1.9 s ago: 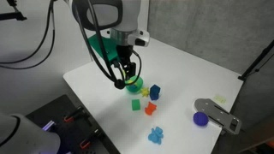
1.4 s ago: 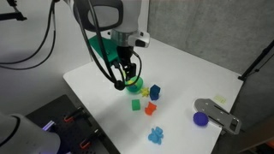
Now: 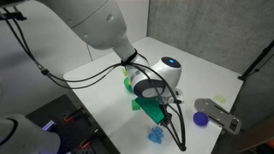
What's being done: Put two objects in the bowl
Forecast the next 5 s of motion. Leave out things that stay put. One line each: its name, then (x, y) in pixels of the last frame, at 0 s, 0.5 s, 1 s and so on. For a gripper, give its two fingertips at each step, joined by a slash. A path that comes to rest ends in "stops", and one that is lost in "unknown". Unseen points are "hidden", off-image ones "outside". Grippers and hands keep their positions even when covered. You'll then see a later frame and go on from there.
light blue toy animal: (156, 136) (156, 136) (156, 136) (155, 134) (154, 128) (156, 113) (149, 91) (135, 95) (135, 99) stops
gripper: (161, 124)/(150, 112) (163, 134)/(152, 123) (163, 137)/(153, 126) (161, 133)/(156, 127) (159, 126)/(155, 122) (160, 109)/(157, 106) (152, 84)/(148, 82) (137, 74)/(136, 73) (144, 79)/(138, 75) (153, 92)/(145, 85) (150, 103)/(143, 95)

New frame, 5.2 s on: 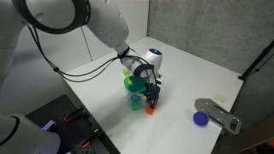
light blue toy animal: (135, 99) (135, 99) (135, 99) (136, 99) (137, 97) (143, 88) (141, 80) (138, 76) (138, 83) stops
gripper: (147, 102)/(141, 93) (141, 102)/(136, 93) (137, 101)/(133, 92) (136, 99)/(134, 94) (137, 96)/(137, 95) (143, 89)/(142, 88) (141, 76)/(141, 75) (138, 74)/(135, 71) (141, 76)/(135, 68) (140, 73)/(135, 66) (138, 73)/(130, 66)

